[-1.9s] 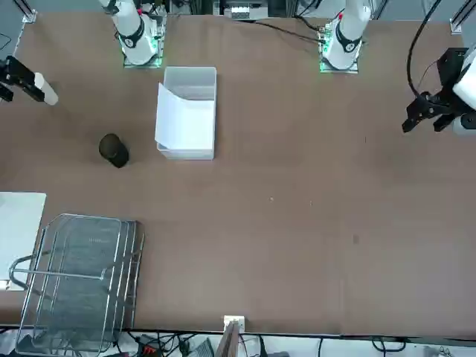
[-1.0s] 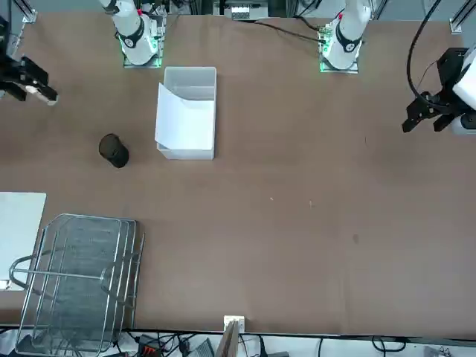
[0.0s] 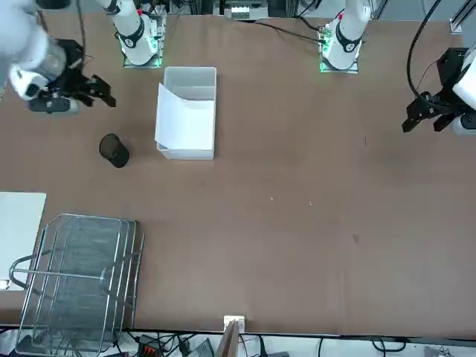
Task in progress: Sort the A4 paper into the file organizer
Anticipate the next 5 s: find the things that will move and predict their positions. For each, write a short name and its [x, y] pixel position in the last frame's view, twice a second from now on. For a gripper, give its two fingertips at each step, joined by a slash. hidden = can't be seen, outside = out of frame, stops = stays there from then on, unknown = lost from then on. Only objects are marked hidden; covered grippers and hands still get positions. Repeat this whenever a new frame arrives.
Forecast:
left gripper: [115, 105]/[92, 104] [138, 105]/[117, 105] [150, 106]/[132, 105] [158, 109]/[143, 108] [161, 110]/[149, 108] [163, 112]/[155, 108] [165, 114]/[160, 109] [165, 114]/[162, 109] stops

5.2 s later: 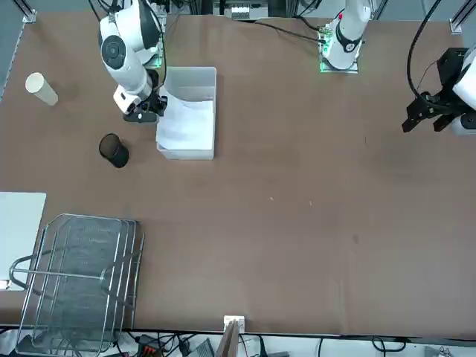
white A4 paper sheet: [184, 123] [179, 123] [151, 136] [117, 151] [92, 165] [69, 180] [46, 194] [48, 210] [48, 222] [47, 227] [46, 231]
left gripper: [162, 115]/[162, 113] [156, 116]/[156, 114] [128, 122]/[129, 120] [95, 131]/[96, 128] [67, 145]/[68, 143] [40, 161]/[43, 158] [14, 176]/[17, 174] [19, 194]/[22, 192] [20, 209]/[23, 207] [17, 217]/[20, 215] [14, 222]/[17, 220]

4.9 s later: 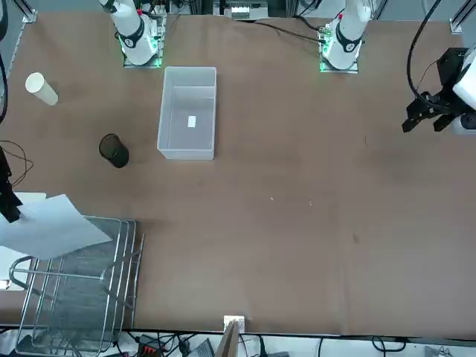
white A4 paper sheet: [46, 230] [47, 235] [47, 241] [52, 240] [60, 232] [68, 225] [75, 224] [80, 225] [83, 229] stops
left gripper: [14, 221]/[17, 219] [15, 227]/[18, 225] [16, 233]/[19, 231] [20, 231]/[23, 229] [27, 220]/[30, 218] [36, 210]/[39, 208] [43, 209]/[46, 206] [48, 211]/[51, 208] [52, 215]/[55, 212] stops

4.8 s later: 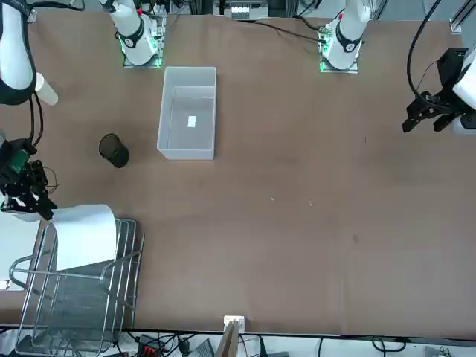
left gripper: [48, 219]/[51, 216] [54, 217]/[57, 214] [61, 215]/[64, 212] [62, 217]/[65, 214] [58, 221]/[61, 218] [57, 219]/[60, 216] [62, 215]/[65, 212] [67, 211]/[70, 208] stops

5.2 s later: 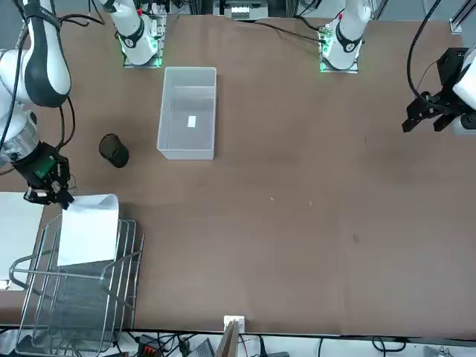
white A4 paper sheet: [89, 228] [83, 230] [73, 233] [69, 245] [65, 265] [67, 272] [71, 275] [75, 278] [75, 275] [73, 275] [73, 278]
left gripper: [65, 209]/[68, 205] [55, 208]/[59, 204] [47, 209]/[51, 205] [48, 216]/[52, 212] [54, 224]/[57, 220] [60, 228]/[63, 224] [67, 231]/[70, 226] [71, 232]/[74, 228] [73, 231]/[76, 226] [71, 231]/[74, 226] [70, 234]/[73, 229]

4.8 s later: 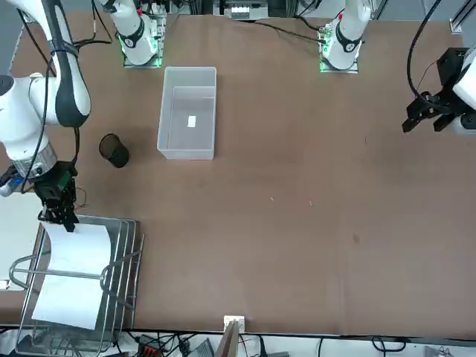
left gripper: [70, 232]/[73, 228] [70, 235]/[73, 231] [72, 234]/[75, 230] [72, 236]/[80, 223] [70, 237]/[82, 213] [70, 222]/[75, 195] [73, 200]/[71, 184] [73, 172]/[57, 159] [64, 152]/[36, 150] [58, 137]/[28, 138] [54, 123]/[22, 127]

